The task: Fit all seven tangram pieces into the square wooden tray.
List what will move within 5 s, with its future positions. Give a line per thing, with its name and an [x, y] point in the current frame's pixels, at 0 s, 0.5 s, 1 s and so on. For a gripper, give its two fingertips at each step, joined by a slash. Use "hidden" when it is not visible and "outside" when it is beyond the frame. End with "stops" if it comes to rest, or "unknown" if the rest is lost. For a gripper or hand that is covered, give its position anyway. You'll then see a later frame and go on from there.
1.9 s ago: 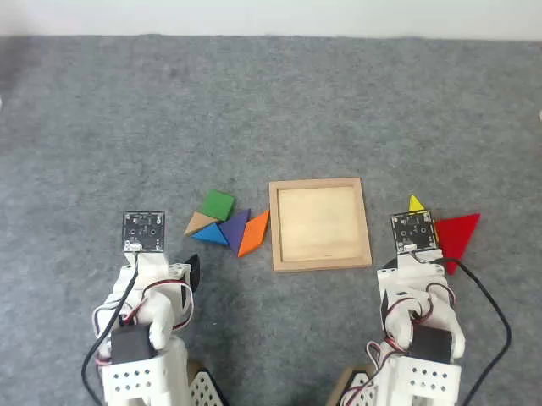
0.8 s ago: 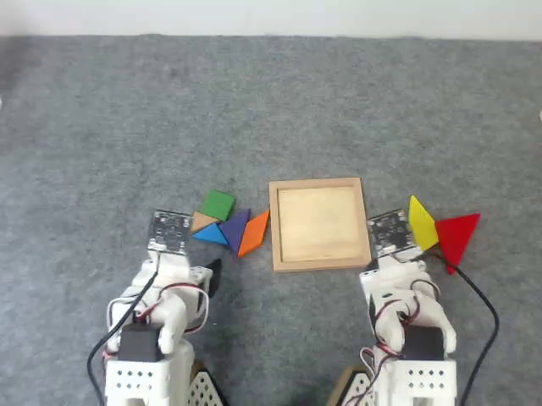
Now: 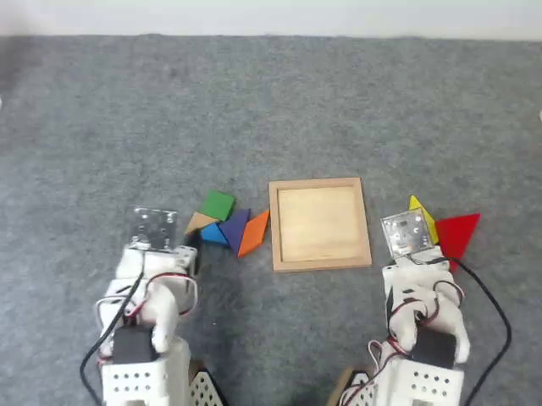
red large triangle: [455, 236] hidden hidden [455, 236] [454, 235] [451, 233] [447, 233] [457, 233] [471, 229] [481, 226] [484, 224]
left gripper: [168, 234]/[196, 229] [163, 237]/[189, 233] [159, 239]/[181, 236] [157, 240]/[176, 237] stops
right gripper: [402, 244]/[410, 242] [427, 219]/[439, 219] [442, 221]/[455, 222] [447, 224]/[465, 226] [441, 223]/[466, 231] [438, 217]/[467, 231] [440, 217]/[466, 233] [453, 217]/[475, 236] [466, 211]/[489, 232] [474, 206]/[497, 228] [473, 203]/[498, 226]

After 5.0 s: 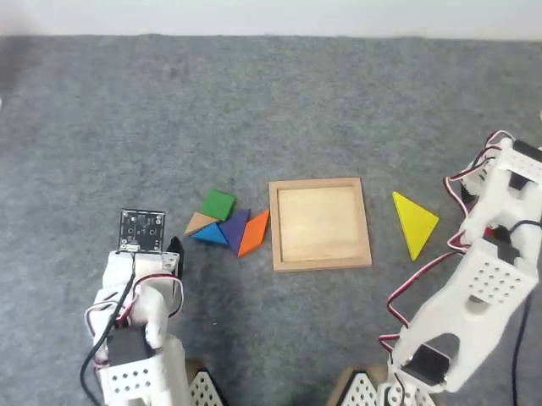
red large triangle: [484, 224] [484, 222] [484, 221] [433, 191] [366, 194] [321, 202] [318, 204] [316, 205] [315, 205] stops
right gripper: [473, 203]/[498, 226] [478, 205]/[497, 225] [478, 203]/[496, 224] [420, 176]/[445, 193] [351, 197]/[374, 180] [318, 217]/[323, 190] [314, 219]/[319, 191] [312, 221]/[318, 192] [320, 218]/[327, 191] [321, 213]/[330, 191] [330, 200]/[341, 180]

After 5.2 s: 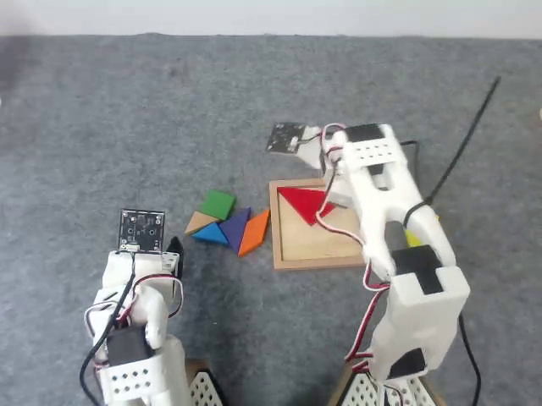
right gripper: [339, 193]/[350, 173] [308, 208]/[320, 190] [310, 199]/[326, 184] [325, 185]/[342, 171] [379, 204]/[398, 190] [406, 224]/[430, 209] [400, 228]/[430, 214] [398, 229]/[430, 216] [397, 228]/[427, 214] stops

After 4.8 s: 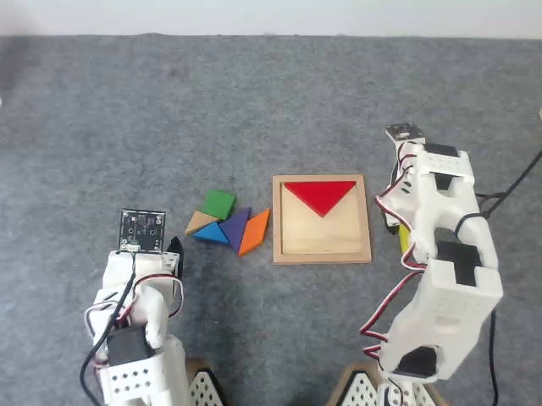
yellow large triangle: [411, 222] [410, 222] [412, 222] [416, 222] [416, 222] [416, 222] [401, 216] [385, 211] [375, 206] [373, 204] [367, 204]
right gripper: [397, 226]/[427, 214] [397, 222]/[425, 212] [398, 220]/[426, 213] [401, 222]/[432, 216] [401, 221]/[432, 215] [401, 220]/[433, 215] [374, 217]/[401, 209] [346, 213]/[370, 203] [355, 203]/[376, 192] [379, 195]/[400, 186] [367, 198]/[388, 188]

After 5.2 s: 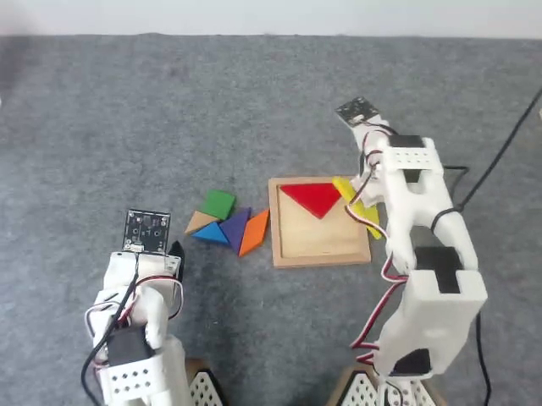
yellow large triangle: [363, 204] [339, 223] [331, 232] [328, 232] [324, 231] hidden hidden hidden [325, 240] [321, 241] [316, 242]
right gripper: [360, 199]/[380, 189] [336, 212]/[355, 200] [323, 226]/[340, 213] [310, 236]/[327, 223] [297, 246]/[313, 233] [290, 249]/[305, 235] [288, 248]/[303, 234] [294, 249]/[309, 235] [302, 238]/[319, 225] [309, 246]/[326, 234] [316, 255]/[333, 244]

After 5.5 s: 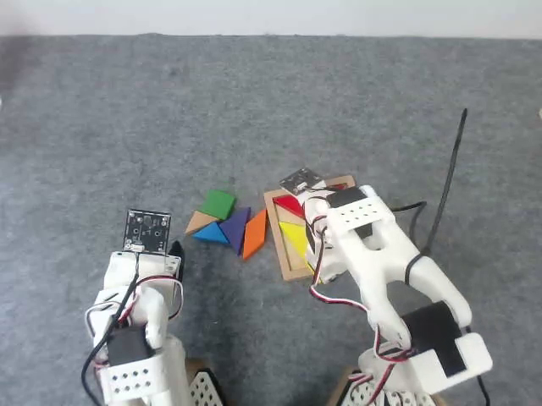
yellow large triangle: [312, 244] [301, 240] [294, 231] [292, 228] [292, 228] [292, 228] [292, 228] [292, 228] [294, 228] [297, 229] [299, 230]
purple medium triangle: [235, 228] [235, 228] [235, 228] [235, 228] [235, 228] [235, 228] [235, 228] [235, 228] [237, 231] [239, 235] [241, 239]
left gripper: [158, 243]/[176, 241] [158, 243]/[176, 241] [158, 243]/[176, 241] [158, 243]/[176, 241] [151, 238]/[168, 235] [145, 221]/[162, 218] [170, 211]/[193, 214] [220, 219]/[246, 230] [238, 222]/[267, 234] [236, 221]/[266, 232] [234, 219]/[264, 229]
right gripper: [323, 264]/[340, 253] [308, 259]/[324, 247] [295, 244]/[311, 233] [308, 233]/[325, 222] [317, 232]/[334, 222] [359, 238]/[375, 231] [385, 259]/[401, 255] [385, 263]/[401, 258] stops

